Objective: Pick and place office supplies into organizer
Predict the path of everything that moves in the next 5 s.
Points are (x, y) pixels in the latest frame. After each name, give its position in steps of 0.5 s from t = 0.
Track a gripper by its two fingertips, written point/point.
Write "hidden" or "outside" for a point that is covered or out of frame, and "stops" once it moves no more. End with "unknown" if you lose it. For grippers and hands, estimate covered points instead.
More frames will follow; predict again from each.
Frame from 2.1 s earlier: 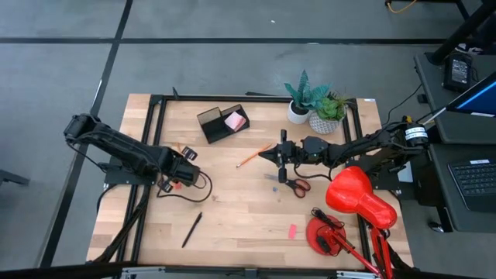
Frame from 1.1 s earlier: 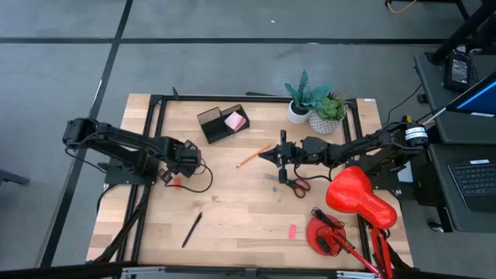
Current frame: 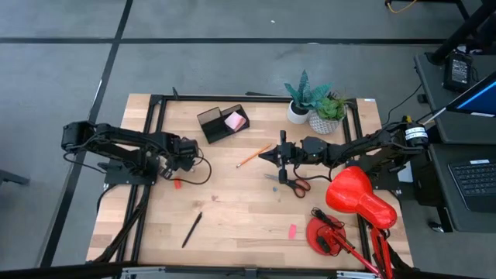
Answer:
robot's left gripper: (182, 162)/(180, 165) (181, 164)/(181, 165) (192, 164)/(192, 164) (202, 163)/(202, 163) (197, 162)/(196, 164) (192, 158)/(190, 163) (193, 157)/(191, 162) (193, 161)/(191, 164) stops

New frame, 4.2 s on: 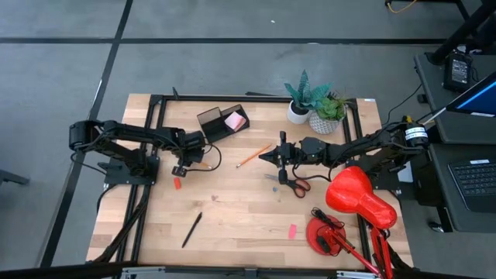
orange pencil: (194, 160) (194, 160) (194, 160) (199, 156) (204, 145) (211, 126) (213, 117) (214, 111) (215, 105) (211, 108) (208, 111)
robot's left gripper: (194, 161)/(193, 164) (193, 163)/(192, 164) (193, 162)/(193, 163) (195, 159)/(195, 160) (207, 144)/(207, 145) (214, 124)/(214, 125) (216, 107)/(216, 108) (216, 102)/(217, 103) (217, 101)/(218, 102) (211, 105)/(211, 105) (208, 109)/(209, 109)
robot's right gripper: (259, 157)/(259, 157) (259, 157)/(259, 157) (259, 157)/(259, 157) (259, 157)/(259, 157) (259, 157)/(259, 157) (259, 161)/(259, 161) (259, 163)/(259, 163) (260, 168)/(259, 168) (260, 177)/(260, 176) stops

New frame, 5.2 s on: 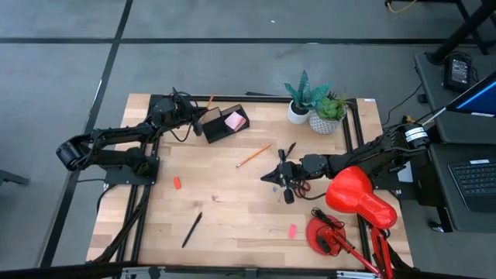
robot's left gripper: (207, 109)/(208, 109) (212, 113)/(213, 114) (212, 113)/(213, 115) (211, 109)/(213, 112) (211, 108)/(212, 112) (218, 130)/(217, 133) (219, 134)/(218, 138) (219, 135)/(219, 138) (217, 155)/(217, 155) stops
robot's right gripper: (261, 180)/(261, 179) (261, 180)/(261, 179) (261, 180)/(261, 180) (262, 180)/(261, 180) (261, 179)/(261, 178) (258, 166)/(258, 165) (270, 162)/(270, 162) (285, 171)/(286, 171) (294, 184)/(294, 184) (303, 183)/(303, 183) (304, 188)/(304, 188)

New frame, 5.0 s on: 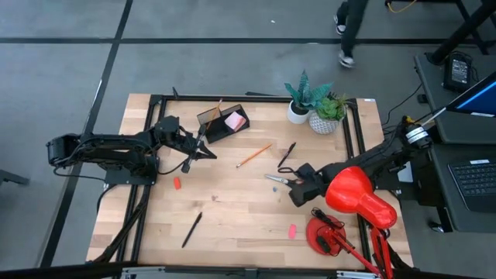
red-handled scissors: (290, 184) (290, 184) (290, 184) (290, 183) (291, 183) (291, 183) (291, 183) (291, 183) (292, 178) (284, 168) (271, 156)
robot's right gripper: (304, 188)/(304, 188) (310, 185)/(311, 184) (306, 183)/(312, 181) (307, 184)/(313, 181) (306, 188)/(312, 185) (307, 190)/(313, 186) (309, 189)/(312, 187) (311, 187)/(311, 186) (314, 178)/(315, 178) (306, 165)/(306, 165) (294, 146)/(294, 146)

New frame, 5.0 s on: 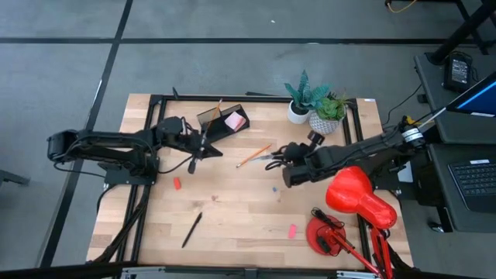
red-handled scissors: (272, 157) (264, 151) (260, 145) (259, 142) (259, 142) (259, 141) (259, 140) (257, 133) (250, 126) (223, 115) (215, 112)
robot's left gripper: (223, 155)/(222, 155) (226, 145)/(226, 146) (228, 134)/(229, 139) (246, 131)/(247, 138) (258, 130)/(258, 137) (264, 131)/(264, 138) (265, 129)/(265, 133) (264, 130)/(264, 132) (252, 123)/(252, 124) (226, 108)/(227, 110) (216, 107)/(217, 108)
robot's right gripper: (295, 148)/(295, 147) (284, 134)/(284, 134) (273, 128)/(273, 128) (268, 126)/(268, 125) (267, 126)/(267, 125) (267, 126)/(267, 125) (267, 125)/(267, 125) (267, 127)/(266, 125) (274, 128)/(275, 123) (280, 137)/(280, 137) (262, 163)/(262, 163)

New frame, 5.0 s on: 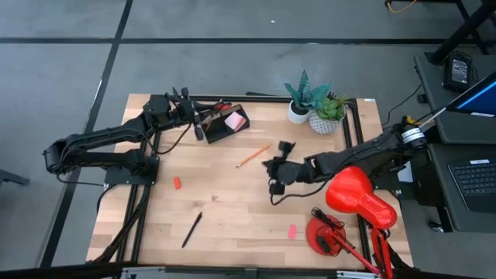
robot's left gripper: (216, 107)/(217, 108) (214, 103)/(215, 104) (215, 95)/(216, 96) (217, 96)/(218, 97) (211, 103)/(212, 103) (209, 104)/(210, 105) (207, 98)/(210, 102) (211, 109)/(212, 112) (218, 144)/(218, 144) (216, 159)/(216, 159) (210, 179)/(210, 179)

